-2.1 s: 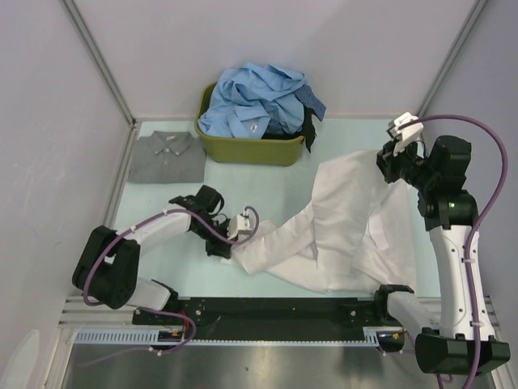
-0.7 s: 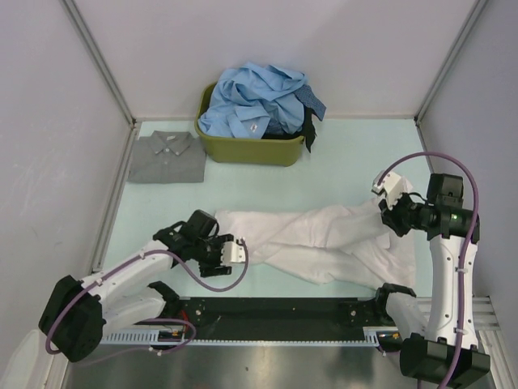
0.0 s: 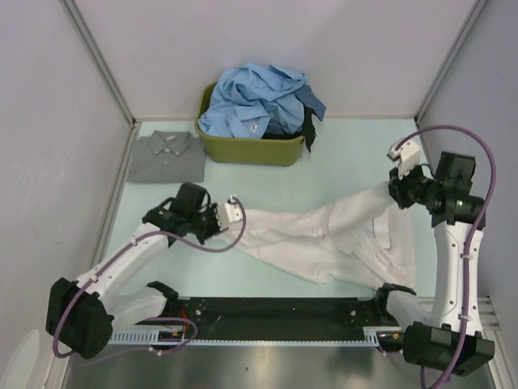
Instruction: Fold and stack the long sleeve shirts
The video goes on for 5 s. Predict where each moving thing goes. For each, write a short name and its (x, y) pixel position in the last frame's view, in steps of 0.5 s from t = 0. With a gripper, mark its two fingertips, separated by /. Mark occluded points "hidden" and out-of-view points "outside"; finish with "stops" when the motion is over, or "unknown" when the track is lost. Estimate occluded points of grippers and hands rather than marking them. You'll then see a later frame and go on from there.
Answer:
white long sleeve shirt: (340, 240) (326, 184) (347, 149) (345, 180) (288, 232) (284, 261) (274, 236) stops
robot's left gripper: (220, 232)/(220, 232) (197, 132)/(197, 132) (156, 111)/(156, 111) (60, 123)/(60, 123) (181, 159)/(181, 159) (208, 191)/(208, 191) (200, 160)/(200, 160) (195, 164)/(203, 172) (197, 168)/(205, 177) (194, 155)/(206, 167) (198, 145)/(208, 157)
robot's right gripper: (385, 188)/(385, 188) (415, 89)/(415, 89) (467, 63)/(467, 63) outside (411, 104)/(411, 104) (340, 168)/(340, 168) (335, 137)/(346, 129) (361, 194)/(371, 192) (357, 219)/(364, 218) (356, 225)/(364, 225) (359, 226)/(359, 226)

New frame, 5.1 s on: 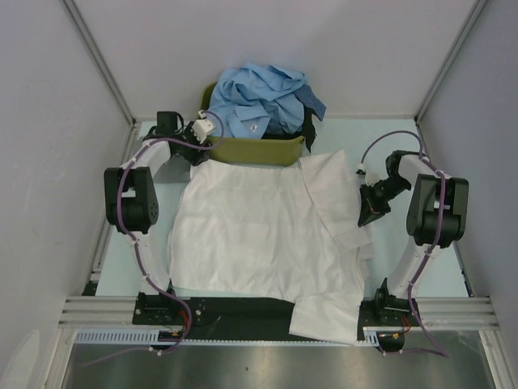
white long sleeve shirt: (274, 237) (274, 237) (274, 237) (274, 237) (274, 237) (274, 238) (274, 241) (274, 247) (274, 251) stops
robot's left gripper: (198, 146)/(208, 158) (198, 155)/(200, 157) (200, 160)/(200, 160) (189, 150)/(197, 158) (193, 154)/(198, 160) (197, 161)/(197, 161) (193, 160)/(193, 160) (189, 186)/(189, 186) (186, 212)/(186, 214) (182, 171)/(190, 197) (208, 169)/(222, 197)
robot's right gripper: (360, 225)/(360, 225) (361, 209)/(361, 209) (360, 184)/(360, 184) (357, 184)/(357, 184) (358, 179)/(358, 179) (361, 171)/(361, 171) (369, 178)/(369, 178) (374, 204)/(374, 204) (381, 225)/(381, 225) (357, 220)/(357, 220) (318, 203)/(318, 203)

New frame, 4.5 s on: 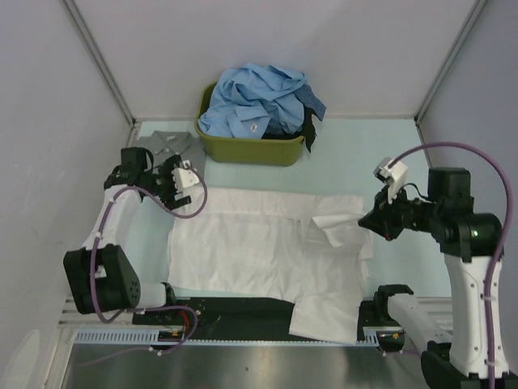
robot's left gripper: (183, 174)/(190, 200) (202, 164)/(216, 191) (277, 206)/(287, 234) (284, 199)/(293, 212) (281, 204)/(281, 204) (264, 223)/(264, 223) (222, 209)/(222, 209) (204, 221)/(214, 219) (182, 198)/(196, 202) (177, 185)/(190, 189) (186, 184)/(186, 184)
robot's right gripper: (359, 221)/(359, 221) (320, 204)/(320, 204) (301, 195)/(301, 195) (300, 197)/(300, 197) (313, 196)/(318, 199) (324, 204)/(332, 202) (333, 209)/(340, 208) (347, 202)/(358, 202) (356, 197)/(370, 196) (349, 200)/(358, 199) (353, 202)/(353, 202)

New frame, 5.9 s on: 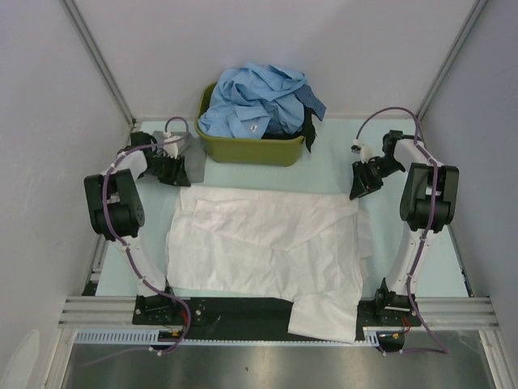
white long sleeve shirt: (273, 251) (273, 251) (273, 251) (274, 249) (274, 247) (274, 247) (275, 226) stops
robot's left gripper: (184, 183)/(190, 185) (187, 185)/(188, 185) (188, 190)/(188, 190) (184, 182)/(188, 183) (179, 186)/(191, 189) (188, 188)/(188, 188) (180, 161)/(181, 161) (177, 188)/(188, 197) (190, 236)/(196, 250) (176, 229)/(187, 241) (175, 229)/(187, 241)
robot's right gripper: (351, 198)/(355, 197) (343, 190)/(355, 185) (344, 202)/(346, 201) (345, 192)/(345, 192) (342, 189)/(342, 189) (345, 188)/(345, 188) (344, 167)/(345, 166) (366, 202)/(373, 192) (343, 277)/(339, 263) (341, 291)/(341, 278) (342, 296)/(342, 284)

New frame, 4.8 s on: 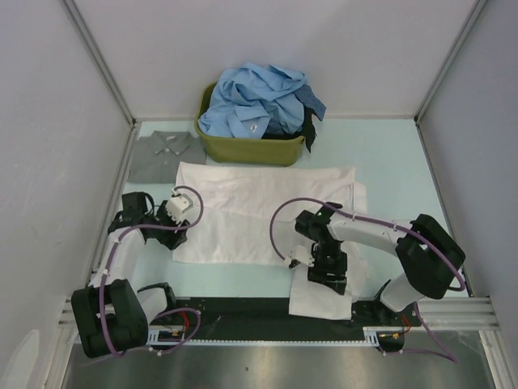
white long sleeve shirt: (275, 226) (275, 226) (275, 225) (275, 224) (276, 221) (277, 211) (277, 208) stops
robot's left gripper: (174, 227)/(186, 238) (175, 230)/(187, 242) (181, 240)/(187, 254) (181, 249)/(182, 266) (179, 251)/(179, 251) (178, 219)/(178, 219) (182, 209)/(182, 209) (184, 207)/(184, 207) (184, 204)/(184, 204) (180, 199)/(185, 205) (181, 180)/(195, 196)
robot's right gripper: (341, 294)/(342, 280) (343, 294)/(343, 291) (339, 271)/(339, 271) (340, 267)/(340, 267) (336, 251)/(336, 251) (337, 203)/(337, 203) (333, 185)/(333, 185) (339, 189)/(339, 189) (339, 190)/(339, 190) (340, 192)/(345, 184) (344, 251)/(346, 235)

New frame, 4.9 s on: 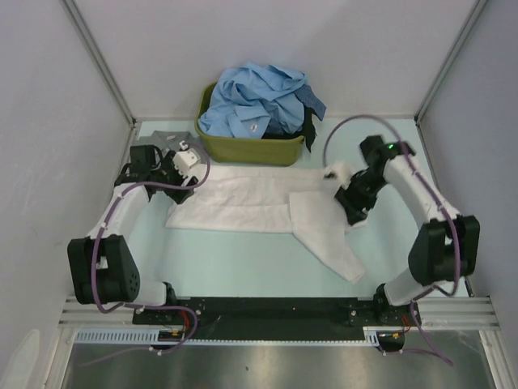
white long sleeve shirt: (276, 207) (276, 207) (274, 205) (270, 201) stops
robot's left gripper: (180, 177)/(194, 193) (179, 193)/(195, 209) (177, 198)/(194, 216) (184, 189)/(198, 206) (197, 187)/(209, 206) (199, 190)/(211, 209) (198, 196)/(209, 215) (197, 196)/(208, 215) (197, 197)/(208, 216) (196, 197)/(208, 216) (195, 187)/(210, 207)
robot's right gripper: (351, 223)/(356, 211) (338, 283)/(337, 262) (326, 257)/(326, 257) (335, 196)/(342, 188) (349, 229)/(354, 209) (338, 260)/(332, 240) (332, 240)/(331, 238) (330, 233)/(330, 233) (334, 248)/(330, 234) (330, 234)/(330, 234) (330, 159)/(330, 159)

